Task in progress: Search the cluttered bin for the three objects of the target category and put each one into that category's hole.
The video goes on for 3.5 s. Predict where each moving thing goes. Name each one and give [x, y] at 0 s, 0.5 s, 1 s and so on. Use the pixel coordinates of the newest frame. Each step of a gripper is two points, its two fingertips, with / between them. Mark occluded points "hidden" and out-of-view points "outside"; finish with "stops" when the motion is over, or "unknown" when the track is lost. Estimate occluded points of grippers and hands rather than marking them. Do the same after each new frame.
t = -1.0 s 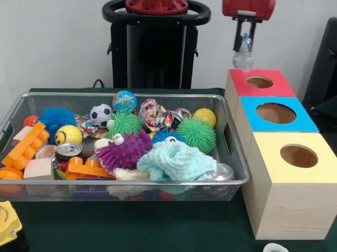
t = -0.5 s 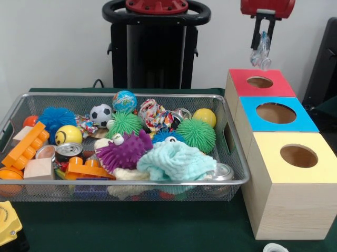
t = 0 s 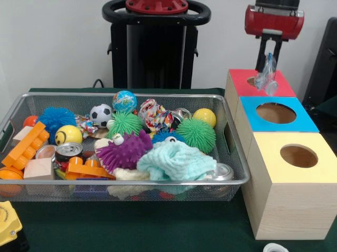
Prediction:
crushed clear plastic bottle: [267, 77] [281, 94] [284, 101] [280, 110] [280, 110] hidden hidden hidden
gripper: [261, 69]/[260, 69] [275, 88]/[273, 88] [278, 93]/[276, 92] [275, 104]/[273, 103] [275, 104]/[273, 104] [285, 105]/[264, 103] [286, 102]/[264, 99] [249, 96]/[227, 93]

